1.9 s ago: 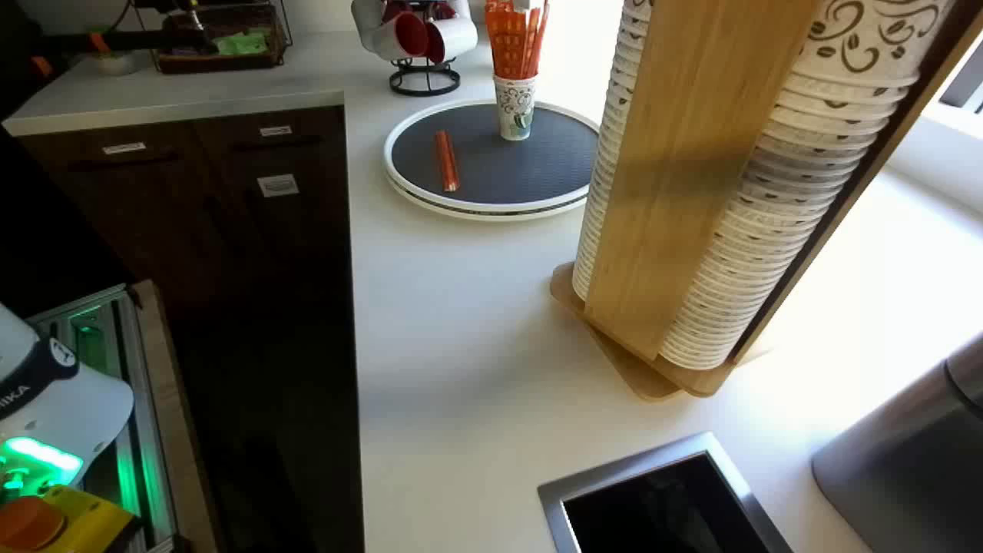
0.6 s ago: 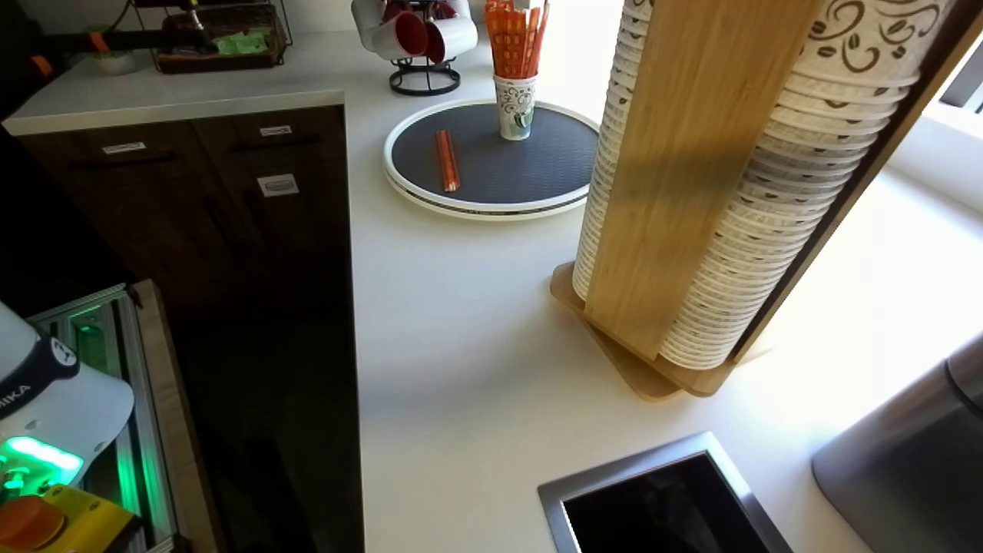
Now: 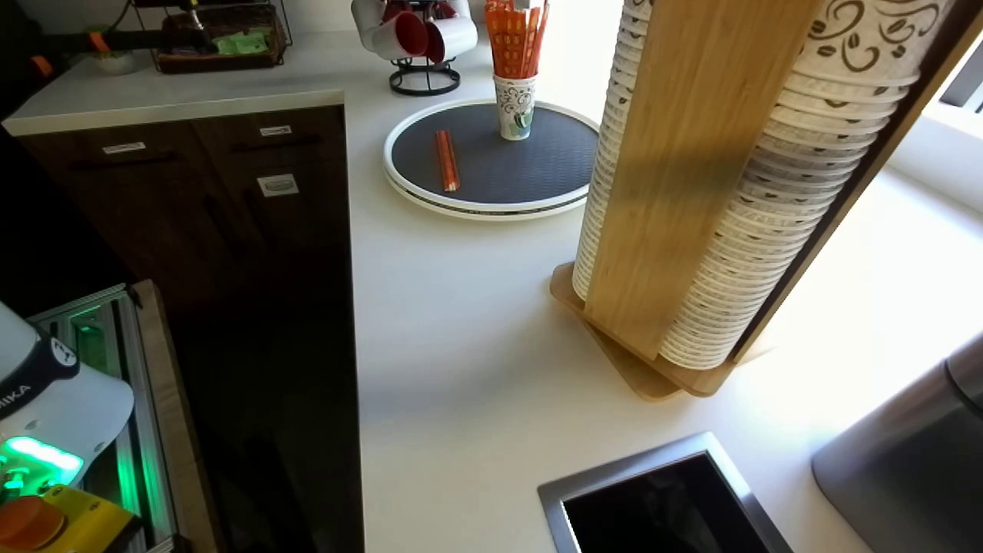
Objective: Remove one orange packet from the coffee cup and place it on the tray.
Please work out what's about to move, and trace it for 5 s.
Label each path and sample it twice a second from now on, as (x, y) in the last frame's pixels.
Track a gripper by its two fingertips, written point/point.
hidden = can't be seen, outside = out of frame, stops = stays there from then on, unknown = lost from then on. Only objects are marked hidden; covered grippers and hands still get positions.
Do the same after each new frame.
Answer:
gripper: outside outside outside (487, 11)/outside (496, 9)/outside (512, 23)/outside (516, 32)/outside (519, 20)/outside outside outside outside

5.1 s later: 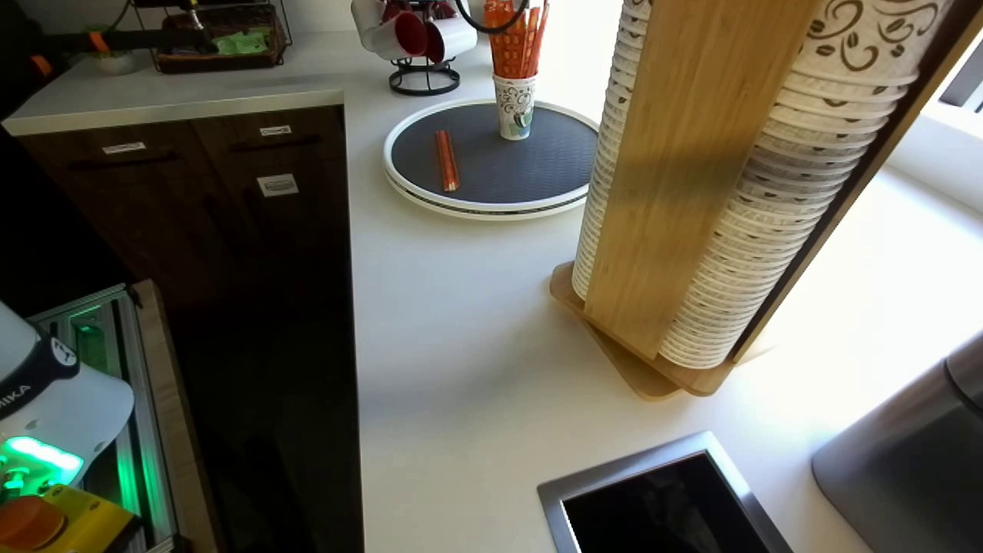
orange packet: (531, 46) (531, 46) (530, 47) (529, 48) (529, 49) (524, 48) (518, 46) (514, 43) (511, 34) (503, 18) (498, 8)
patterned paper cup with packets: (516, 108) (516, 108) (516, 108) (516, 108) (516, 108) (510, 105) (502, 102) (494, 100) (492, 99) (486, 98) (478, 97)
gripper: outside (551, 20)/outside (551, 24)/outside (550, 30)/(527, 9) (546, 31)/(532, 17) (541, 27)/(534, 19) (538, 21)/(535, 18) (539, 12)/(537, 10) (535, 7)/(533, 5) outside outside

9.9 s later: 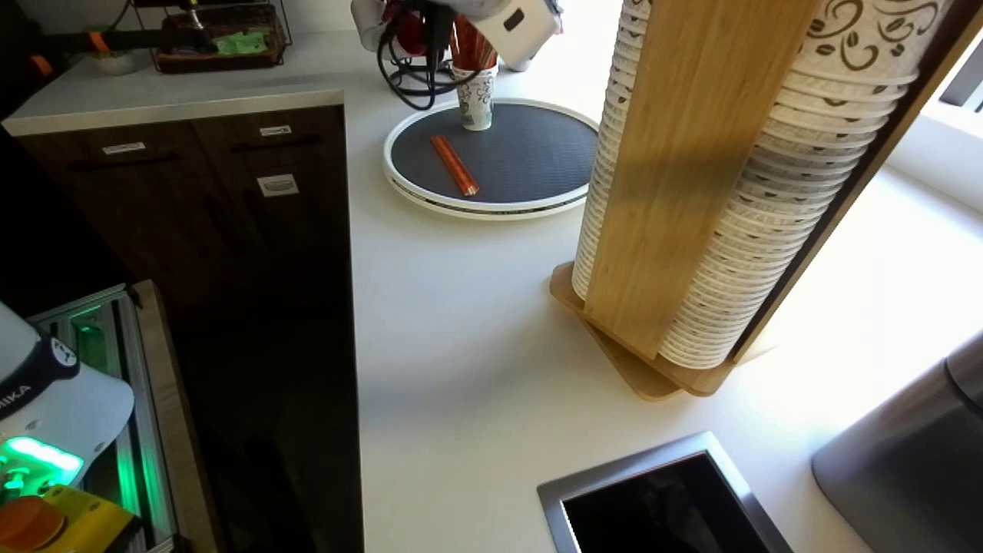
gripper: (556, 22)/(557, 17) (544, 54)/(545, 48) (540, 78)/(541, 74) (545, 115)/(546, 110) (542, 140)/(543, 136) (536, 153)/(543, 125) (532, 164)/(545, 115) (531, 167)/(545, 113) (529, 166)/(543, 110) (527, 164)/(538, 108) (522, 171)/(528, 115)

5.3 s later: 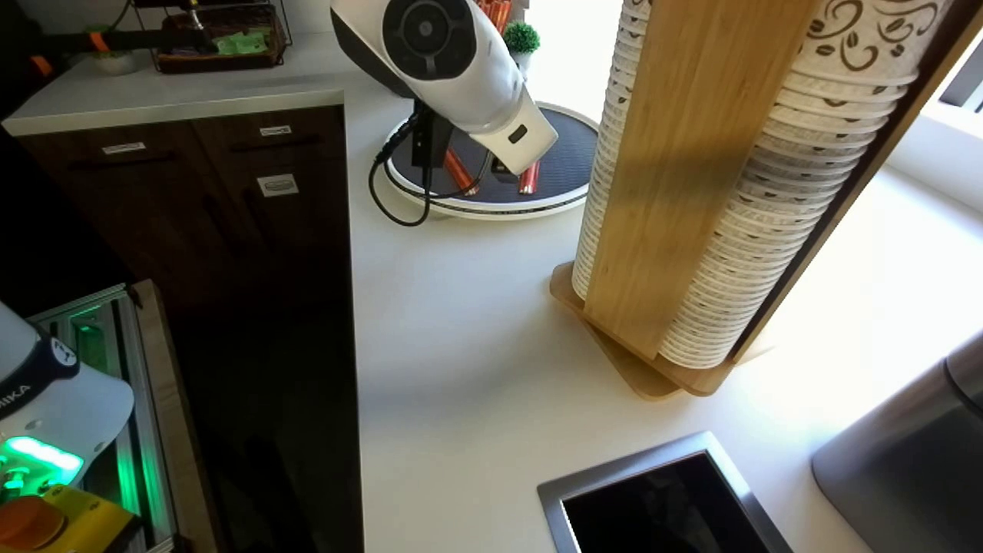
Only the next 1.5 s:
gripper: (517, 167)/(522, 110) (493, 158)/(489, 106) (478, 140)/(467, 96) outside

